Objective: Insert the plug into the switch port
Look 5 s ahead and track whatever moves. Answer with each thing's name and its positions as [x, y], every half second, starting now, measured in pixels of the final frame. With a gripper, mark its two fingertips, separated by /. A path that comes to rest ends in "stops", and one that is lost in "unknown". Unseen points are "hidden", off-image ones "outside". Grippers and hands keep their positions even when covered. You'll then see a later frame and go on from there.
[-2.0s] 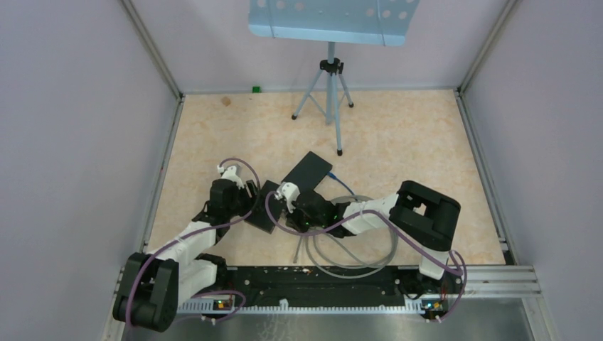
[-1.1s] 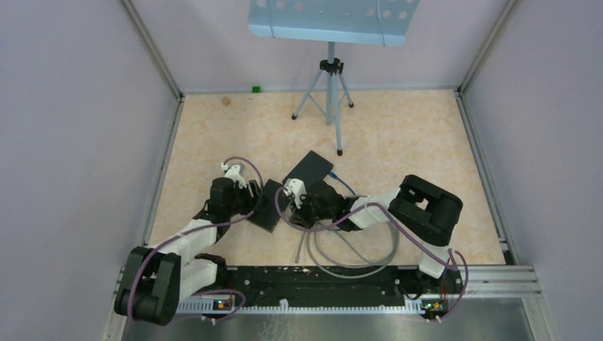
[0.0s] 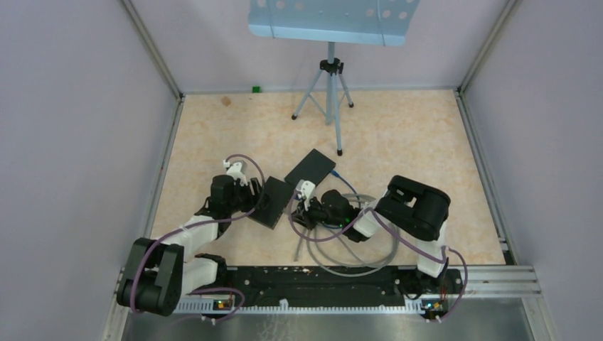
robot's left gripper: [259, 199]/[272, 198] [255, 199]/[273, 197] [253, 199]/[271, 195] [254, 173]/[272, 168] [274, 175]/[282, 170] [289, 182]/[293, 180] [289, 181]/[291, 180] [290, 180]/[290, 180] [290, 180]/[290, 180] [290, 180]/[290, 180] [285, 182]/[294, 177]
robot's right gripper: [290, 216]/[290, 215] [287, 217]/[288, 216] [291, 218]/[292, 218] [298, 208]/[298, 207] [290, 186]/[290, 186] [287, 187]/[288, 186] [288, 187]/[289, 187] [288, 193]/[293, 184] [288, 188]/[292, 181] stops

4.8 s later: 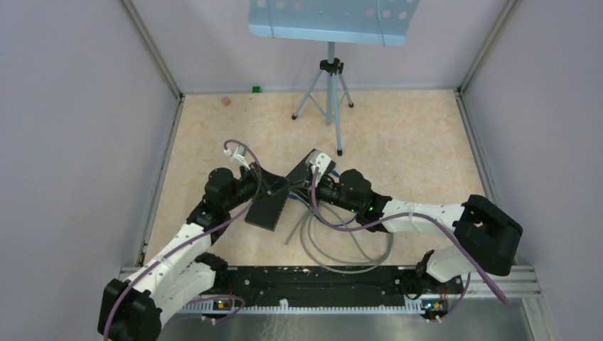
robot's left gripper: [290, 180]/[291, 180] [262, 161]/[277, 155] [251, 185]/[269, 178] [251, 201]/[268, 195] [254, 197]/[268, 192] [257, 195]/[270, 189] [257, 191]/[273, 186] [265, 155]/[276, 166] [275, 172]/[277, 201] [287, 196]/[284, 231] [309, 205]/[304, 228]
robot's right gripper: [289, 186]/[290, 185] [293, 190]/[294, 189] [295, 211]/[295, 211] [292, 219]/[293, 218] [293, 220]/[293, 219] [289, 220]/[290, 219] [295, 211]/[296, 210] [301, 185]/[301, 184] [310, 195]/[310, 194] [311, 211]/[311, 210] [311, 220]/[310, 219]

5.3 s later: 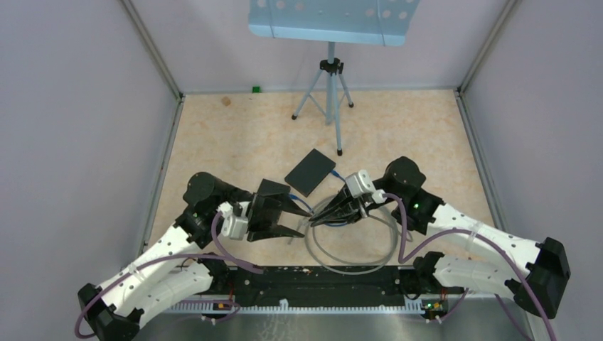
robot's left gripper: [310, 217]/[304, 235] [310, 227]/[310, 227] [306, 212]/[306, 212] [300, 199]/[300, 199] [295, 194]/[295, 194] [295, 199]/[295, 199] [295, 206]/[295, 206] [294, 207]/[294, 207] [294, 208]/[294, 208] [295, 208]/[295, 208] [291, 185]/[298, 222]
robot's right gripper: [310, 222]/[309, 221] [310, 223]/[309, 221] [309, 210]/[308, 193] [311, 200]/[312, 184] [309, 190]/[312, 177] [300, 197]/[302, 185] [296, 203]/[297, 190] [293, 205]/[294, 195] [294, 207]/[294, 195] [292, 207]/[292, 202] [292, 201]/[292, 200]

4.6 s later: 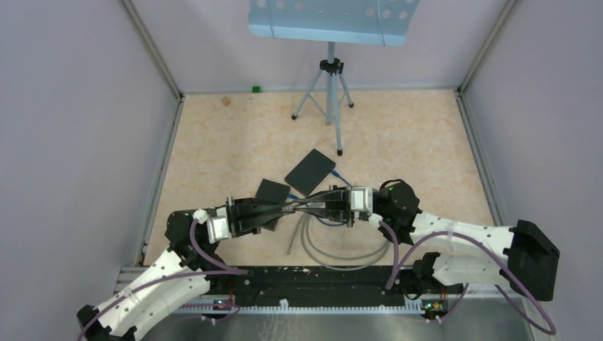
coiled grey ethernet cable: [343, 230] [343, 229] [343, 228] [345, 227] [346, 226] [346, 227] [375, 216] [397, 206] [397, 206] [392, 207] [389, 207]
robot's left gripper: [295, 208]/[295, 208] [288, 182]/[297, 221] [281, 168]/[298, 196] [264, 173]/[287, 182] [245, 184]/[267, 179] [241, 188]/[263, 182] [240, 191]/[262, 184] [242, 189]/[264, 181] [248, 194]/[268, 187] [251, 199]/[270, 193] [254, 200]/[272, 195]
robot's right gripper: [292, 207]/[292, 202] [294, 197]/[294, 195] [308, 177]/[308, 176] [315, 179]/[315, 178] [317, 176]/[317, 175] [364, 120]/[365, 119] [446, 45]/[447, 44] [355, 116]/[356, 115] [301, 211]/[301, 210] [292, 215]/[292, 214] [293, 216]/[293, 215]

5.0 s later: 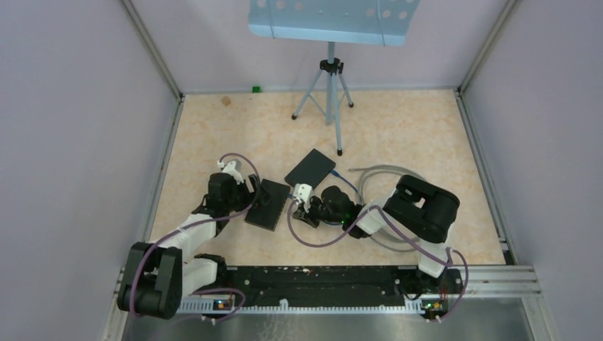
robot's right gripper: [293, 216]/[293, 215] [290, 215]/[291, 214] [290, 215]/[290, 214] [290, 215]/[290, 214] [288, 213]/[288, 212] [286, 211]/[286, 210] [286, 209]/[286, 208] [286, 207]/[286, 207] [288, 204]/[288, 204] [287, 204]/[287, 203] [284, 211]/[285, 208]

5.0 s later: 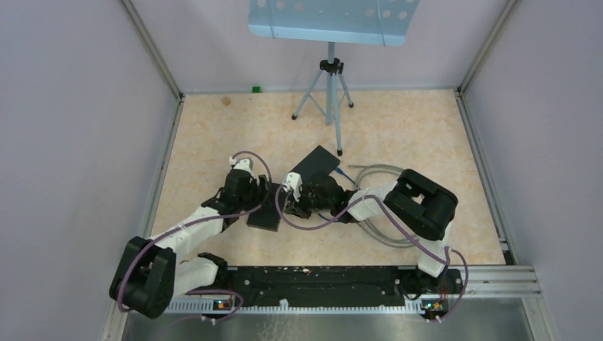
coiled grey ethernet cable: [385, 205] [385, 205] [385, 205] [384, 206] [380, 207] [376, 209] [373, 218] [370, 218] [369, 219] [367, 221] [366, 223]
robot's left gripper: [254, 200]/[273, 197] [249, 183]/[272, 177] [260, 176]/[282, 176] [262, 175]/[284, 177] [268, 176]/[288, 179] [289, 152]/[303, 164] [322, 170]/[324, 198] [336, 181]/[335, 209] [342, 189]/[340, 211] [345, 198]/[343, 206] [345, 199]/[345, 199]
robot's right gripper: [284, 211]/[285, 209] [299, 183]/[306, 170] [347, 161]/[354, 150] [351, 169]/[354, 160] [353, 167]/[354, 166] [342, 148]/[342, 146] [337, 171]/[338, 170] [337, 184]/[337, 182] [338, 195]/[337, 193] [338, 201]/[338, 199] [339, 206]/[337, 187]

